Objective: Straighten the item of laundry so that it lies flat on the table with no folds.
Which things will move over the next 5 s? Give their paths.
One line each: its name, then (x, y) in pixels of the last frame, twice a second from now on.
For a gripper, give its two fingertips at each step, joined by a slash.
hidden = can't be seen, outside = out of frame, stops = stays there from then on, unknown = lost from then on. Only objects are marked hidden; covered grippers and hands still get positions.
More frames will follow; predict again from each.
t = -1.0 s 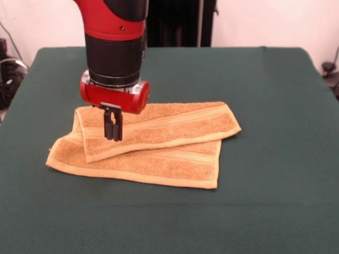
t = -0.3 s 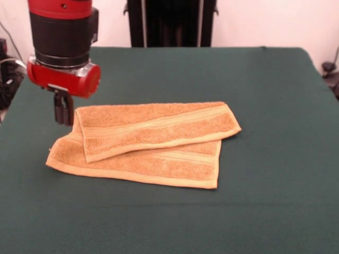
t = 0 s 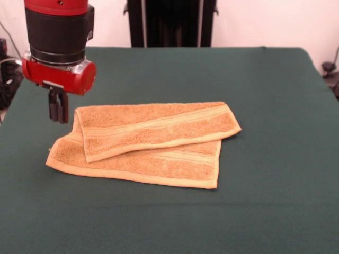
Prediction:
gripper: (60, 121)/(60, 121) (68, 123)/(68, 123) (125, 140)/(125, 140) (161, 156)/(161, 156) (125, 155)/(125, 155) (106, 156)/(106, 156) (112, 165)/(112, 165) (120, 171)/(120, 171) (120, 171)/(120, 171) (113, 168)/(113, 168) (98, 153)/(98, 153)

